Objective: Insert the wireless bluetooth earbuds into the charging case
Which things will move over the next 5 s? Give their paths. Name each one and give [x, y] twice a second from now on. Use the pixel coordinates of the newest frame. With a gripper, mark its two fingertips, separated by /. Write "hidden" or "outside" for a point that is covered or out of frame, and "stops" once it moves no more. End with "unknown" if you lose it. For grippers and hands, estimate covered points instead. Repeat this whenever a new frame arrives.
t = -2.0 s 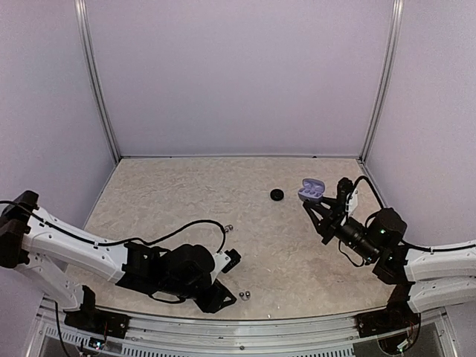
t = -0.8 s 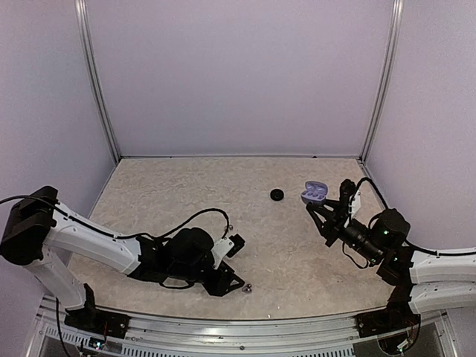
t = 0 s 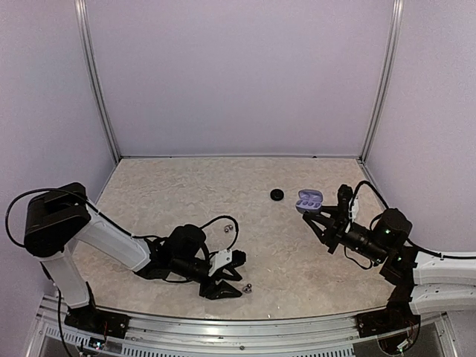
purple charging case: [309, 202] [309, 202] [309, 203] [306, 206] [301, 207] [286, 206] [279, 202] [275, 201] stops
silver earbud: [247, 288] [247, 288] [247, 286] [248, 274] [254, 253] [275, 204] [278, 204] hidden hidden hidden hidden
robot's left gripper: [240, 279]/[240, 294] [244, 281]/[243, 297] [249, 280]/[248, 294] [249, 281]/[249, 289] [253, 250]/[254, 259] [269, 199]/[275, 206] [272, 200]/[279, 205] [272, 203]/[279, 206] stops
robot's right gripper: [305, 215]/[310, 208] [305, 216]/[310, 209] [305, 216]/[310, 209] [306, 216]/[311, 209] [299, 221]/[304, 214] [284, 220]/[289, 212] [275, 217]/[280, 209] [270, 216]/[275, 209] [268, 216]/[273, 209] stops

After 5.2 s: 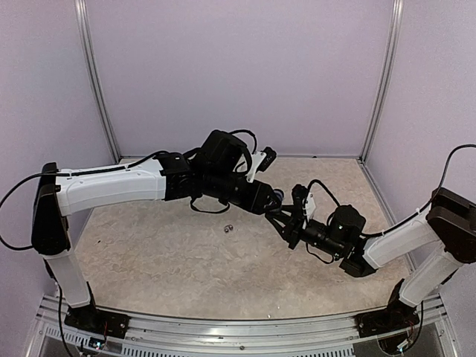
purple charging case: [272, 201] [272, 201] [271, 199] [272, 197] [270, 203] [269, 213] hidden hidden hidden [267, 226] [268, 229]
robot's left gripper: [270, 201]/[280, 206] [270, 199]/[283, 204] [267, 193]/[282, 198] [259, 180]/[273, 191] [260, 190]/[267, 220] [270, 205]/[272, 233] [272, 209]/[273, 233] [277, 214]/[277, 233] [278, 218]/[278, 230] [278, 224]/[277, 231] [278, 228]/[277, 231]
robot's right gripper: [266, 215]/[271, 209] [266, 213]/[272, 207] [266, 211]/[271, 205] [267, 209]/[272, 203] [267, 218]/[270, 210] [266, 227]/[268, 219] [264, 230]/[266, 222] [263, 233]/[265, 224] [264, 237]/[265, 228] [265, 244]/[266, 234] [266, 246]/[266, 236]

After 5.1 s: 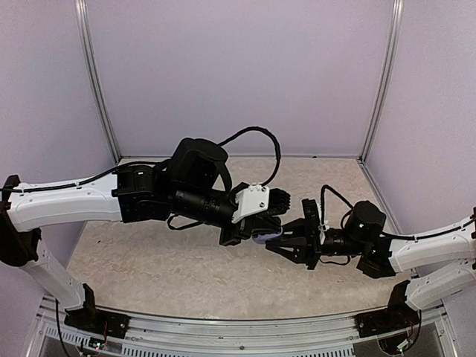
purple charging case: [268, 230] [271, 224] [292, 208] [300, 208] stops
silver earbud: hidden [278, 227] [299, 212] [306, 211] stops
silver earbud: hidden hidden [228, 228] [228, 228] [228, 228] [231, 228] hidden [242, 231] stops
robot's left gripper: [278, 226]/[278, 230] [261, 180]/[269, 225] [220, 165]/[240, 181] [205, 206]/[219, 210] [205, 212]/[217, 219] [217, 221]/[227, 230] [241, 228]/[250, 237] [231, 231]/[241, 242] [233, 225]/[241, 237] [238, 227]/[245, 239] [240, 228]/[246, 237]
robot's right gripper: [267, 246]/[267, 235] [270, 241]/[271, 231] [290, 224]/[291, 215] [297, 223]/[299, 214] stops

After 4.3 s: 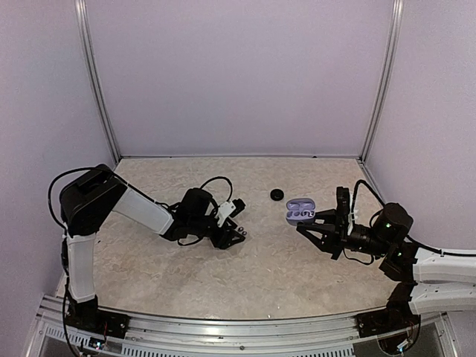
purple charging case: [300, 211] [302, 211] [302, 211] [300, 212] [296, 210] [292, 206] [289, 203] [287, 201] stops
silver earbud: [308, 214] [309, 213] [308, 213] [307, 215] [302, 214] [297, 211] [294, 208] [291, 206] [292, 204] stops
silver earbud: [242, 231] [242, 231] [243, 228] [243, 223] [253, 218] [265, 213] [274, 205] [282, 199] [283, 199] hidden hidden
robot's left gripper: [236, 227]/[244, 239] [240, 227]/[245, 237] [241, 228]/[245, 235] [242, 222]/[246, 229] [249, 213]/[254, 220] [261, 204]/[266, 210] [270, 196]/[276, 201] [276, 195]/[283, 199] [277, 194]/[284, 199] [281, 196]/[288, 200] [280, 195]/[288, 199]
robot's right gripper: [299, 226]/[301, 218] [300, 225]/[302, 217] [300, 225]/[302, 217] [298, 226]/[301, 218] [293, 225]/[296, 217] [288, 221]/[293, 212] [284, 217]/[289, 209] [281, 214]/[287, 207] stops

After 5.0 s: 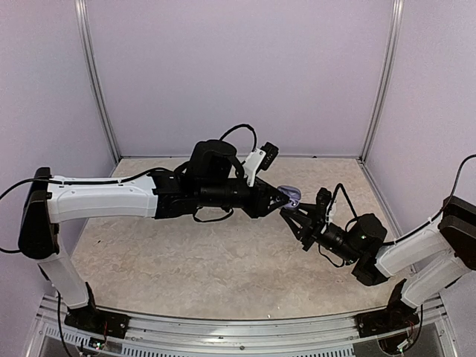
silver earbud: [293, 202] [293, 202] [297, 201] [300, 202] stops
silver earbud: hidden [266, 231] [197, 258] [192, 258] [190, 258] [190, 258] [190, 258] hidden [219, 255] stops
robot's left gripper: [280, 194]/[288, 199] [278, 191]/[288, 198] [245, 204]/[257, 215] [184, 246]/[199, 250] [168, 249]/[178, 249] [181, 251]/[190, 253] [185, 256]/[193, 259] [217, 264]/[226, 266] [211, 239]/[220, 243] [212, 246]/[221, 250] [209, 242]/[216, 255]
robot's right gripper: [281, 212]/[287, 205] [282, 211]/[287, 204] [287, 210]/[292, 203] [293, 209]/[298, 202] stops

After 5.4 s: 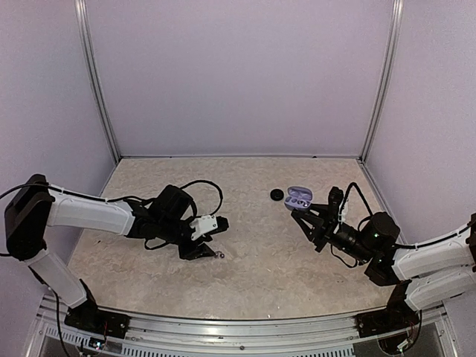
purple charging case: [298, 199] [299, 198] [301, 197] [302, 197] [303, 197] [309, 197] [311, 196] stops
silver earbud: [303, 203] [304, 202] [306, 202] [307, 202] [308, 202] [314, 201] [316, 201] stops
silver earbud: [219, 255] [219, 255] [219, 254] [219, 253] [219, 251] [219, 255] hidden [219, 254] hidden hidden [225, 240]
robot's left gripper: [211, 240]/[214, 255] [211, 248]/[215, 259] [210, 246]/[215, 256] [213, 235]/[218, 244] [217, 231]/[219, 248] [224, 240]/[223, 256] [219, 246]/[218, 259] [217, 244]/[216, 260] [221, 242]/[219, 257] [221, 247]/[220, 256] [226, 232]/[226, 239]
robot's right gripper: [294, 212]/[299, 205] [294, 211]/[299, 204] [295, 212]/[300, 205] [297, 211]/[302, 204] [298, 211]/[303, 204] [304, 209]/[310, 202] stops

